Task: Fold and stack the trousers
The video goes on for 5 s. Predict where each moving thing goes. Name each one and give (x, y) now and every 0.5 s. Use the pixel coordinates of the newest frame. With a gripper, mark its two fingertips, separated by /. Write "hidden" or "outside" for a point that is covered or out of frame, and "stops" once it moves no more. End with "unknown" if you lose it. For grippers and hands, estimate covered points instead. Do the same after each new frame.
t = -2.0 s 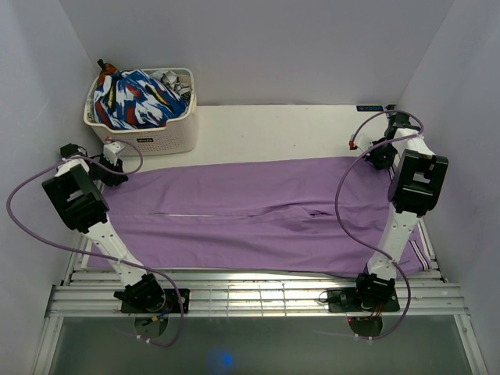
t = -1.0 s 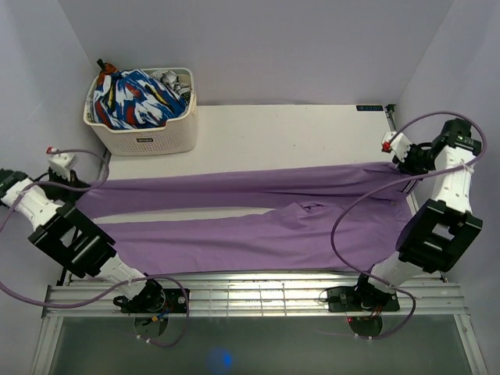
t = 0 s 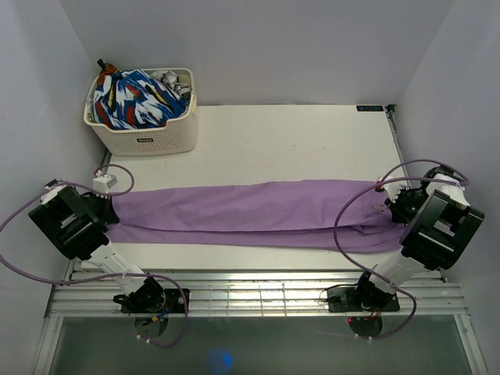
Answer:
robot's left gripper: (118, 220)/(118, 220) (100, 182)/(100, 182) (111, 228)/(119, 231) (82, 206)/(100, 218) (103, 214)/(117, 228) (102, 220)/(117, 233) (98, 225)/(110, 239) (104, 227)/(104, 227) (95, 188)/(95, 188) (112, 232)/(112, 232) (103, 226)/(106, 229)
robot's right gripper: (395, 221)/(395, 221) (405, 197)/(405, 197) (396, 235)/(398, 231) (411, 214)/(417, 198) (333, 220)/(334, 208) (323, 239)/(323, 227) (324, 228)/(324, 228) (323, 216)/(323, 216) (329, 196)/(329, 196) (332, 242)/(332, 242) (331, 241)/(331, 241)

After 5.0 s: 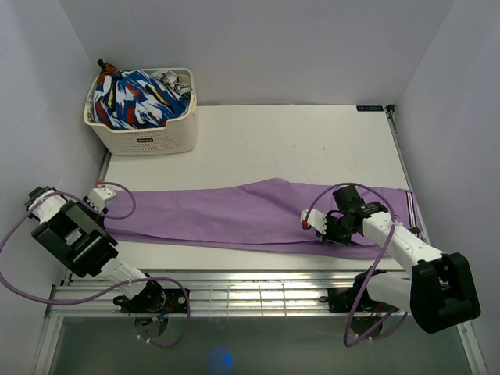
purple trousers: (270, 218) (270, 222) (270, 225) (266, 222) (256, 213) (253, 212) stops
robot's left gripper: (102, 225)/(105, 228) (106, 209)/(114, 216) (142, 208)/(149, 216) (179, 222)/(183, 224) (159, 203)/(162, 203) (154, 201)/(164, 203) (212, 200)/(217, 215) (246, 214)/(248, 229) (249, 211)/(252, 227) (249, 222)/(251, 230) (244, 220)/(246, 228)
robot's right gripper: (331, 241)/(331, 241) (327, 224)/(327, 224) (330, 255)/(333, 235) (361, 231)/(371, 217) (376, 201)/(387, 190) (386, 229)/(395, 215) (381, 252)/(387, 235) (387, 240)/(390, 232) (388, 237)/(392, 225) (393, 224)/(393, 224) (396, 211)/(397, 210)

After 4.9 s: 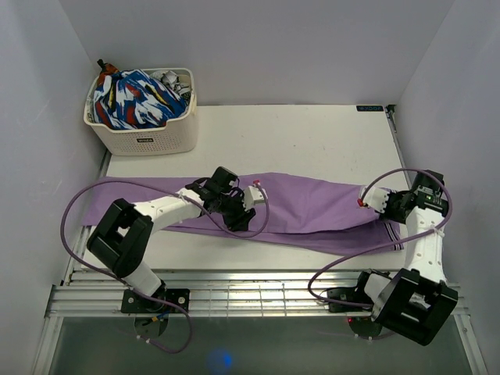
purple trousers: (252, 209) (252, 209) (252, 209) (252, 209) (252, 210) (251, 214) (251, 215) (253, 214) (258, 211) (263, 209) (264, 208)
robot's left gripper: (245, 219)/(248, 230) (242, 223)/(242, 230) (246, 221)/(246, 231) (246, 221)/(246, 221) (242, 221)/(242, 221) (238, 239)/(238, 239) (237, 228)/(238, 241) (185, 187)/(197, 193) (151, 202)/(166, 202) (141, 211)/(153, 208) (112, 203)/(129, 200)
robot's right gripper: (396, 212)/(397, 211) (396, 209)/(397, 208) (397, 201)/(397, 200) (395, 199)/(396, 198) (404, 198)/(404, 197) (388, 247)/(389, 246) (390, 250)/(393, 237) (387, 207)/(397, 192) (357, 234)/(365, 226) (383, 222)/(393, 214) (384, 205)/(397, 193)

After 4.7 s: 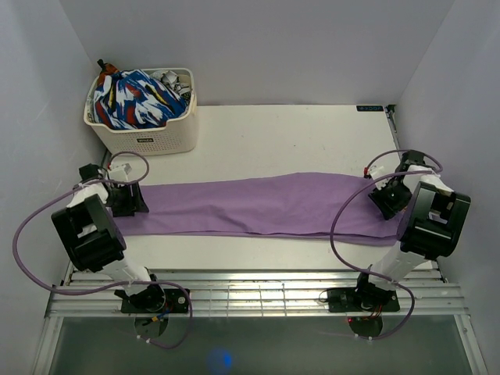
purple trousers: (263, 208) (264, 208) (264, 208) (262, 206) (264, 205) (274, 205) (288, 205) (291, 206) stops
robot's left gripper: (134, 213)/(148, 210) (103, 212)/(119, 208) (110, 213)/(119, 211) (119, 205)/(119, 205) (97, 185)/(97, 185) (197, 176)/(197, 176) (251, 176)/(251, 176) (270, 181)/(270, 181) (260, 193)/(279, 197) (177, 193)/(196, 190) (178, 217)/(194, 212)
robot's right gripper: (386, 218)/(398, 209) (377, 205)/(393, 191) (373, 223)/(386, 211) (371, 222)/(384, 211) (369, 218)/(381, 207) (367, 220)/(380, 208) (373, 221)/(386, 210) (373, 222)/(386, 211) (371, 221)/(385, 211) (325, 202)/(332, 193) (269, 218)/(272, 213)

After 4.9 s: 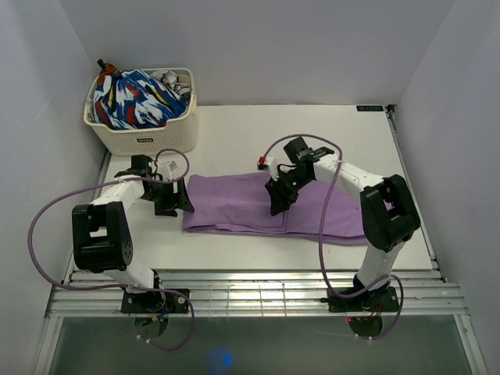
purple trousers: (291, 208) (297, 209) (297, 209) (295, 209) (288, 209) (287, 208) (285, 207) (250, 201) (267, 202) (281, 203) (289, 206)
robot's left gripper: (178, 214)/(194, 210) (180, 219)/(182, 218) (190, 199)/(198, 199) (198, 224)/(203, 220) (165, 208)/(176, 204) (176, 211)/(183, 207) (181, 206)/(181, 206) (155, 175)/(155, 175) (204, 166)/(204, 166) (273, 178)/(273, 178) (314, 195)/(314, 195)
robot's right gripper: (271, 214)/(274, 208) (277, 230)/(280, 226) (262, 209)/(265, 204) (254, 223)/(259, 220) (236, 222)/(242, 215) (315, 185)/(328, 178) (380, 211)/(398, 211) (366, 207)/(379, 209) (347, 218)/(351, 220) (346, 216)/(346, 216) (343, 216)/(343, 216)

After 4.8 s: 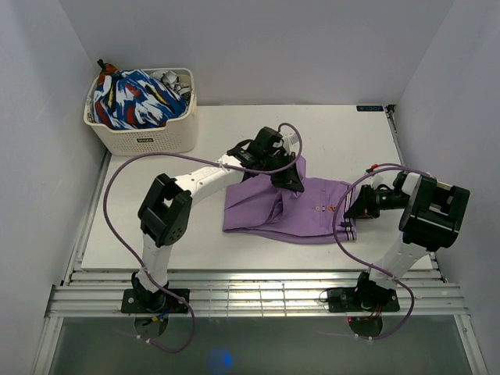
robot's left gripper: (304, 190)/(304, 190) (328, 203)/(328, 203) (342, 205)/(342, 205) (351, 210)/(351, 210) (345, 212)/(350, 211) (312, 191)/(328, 190) (245, 157)/(255, 161) (246, 176)/(252, 178) (247, 174)/(254, 176) (249, 179)/(253, 179) (251, 169)/(251, 169)
robot's right gripper: (344, 216)/(344, 216) (341, 216)/(341, 216) (339, 218)/(339, 218) (338, 218)/(338, 218) (349, 213)/(353, 214) (361, 193)/(369, 191) (282, 213)/(285, 202) (252, 225)/(255, 213) (245, 231)/(248, 217) (247, 227)/(248, 226) (246, 224)/(246, 224)

